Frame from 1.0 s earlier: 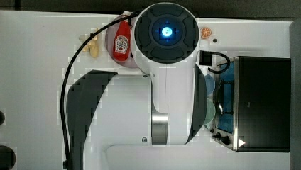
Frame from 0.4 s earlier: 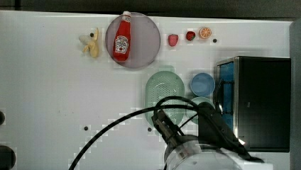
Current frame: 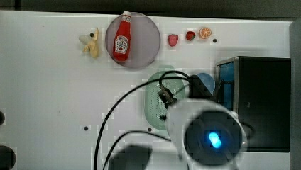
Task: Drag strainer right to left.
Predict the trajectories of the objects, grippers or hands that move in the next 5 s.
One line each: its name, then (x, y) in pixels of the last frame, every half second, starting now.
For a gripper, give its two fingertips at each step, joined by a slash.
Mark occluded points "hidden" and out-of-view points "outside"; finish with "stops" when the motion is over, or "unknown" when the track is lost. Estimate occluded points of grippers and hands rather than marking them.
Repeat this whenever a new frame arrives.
green oval strainer: (165, 101) (165, 101) (165, 101) (165, 101) (156, 99) (140, 99) (121, 101) (109, 98) (100, 95) (75, 98) (57, 102)
gripper: (184, 124)/(166, 99) (168, 127)/(160, 105) (161, 110)/(157, 90) (156, 113)/(154, 94) (144, 113)/(141, 94) (129, 114)/(127, 95) (107, 116)/(106, 96) (99, 113)/(98, 95) (87, 105)/(86, 86) (63, 108)/(64, 89) (44, 112)/(45, 93)

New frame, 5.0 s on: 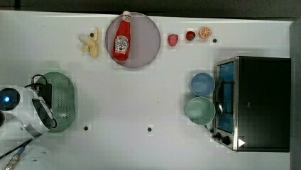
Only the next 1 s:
gripper: (45, 112)/(45, 93) (57, 122)/(57, 103) (57, 103)/(47, 77)

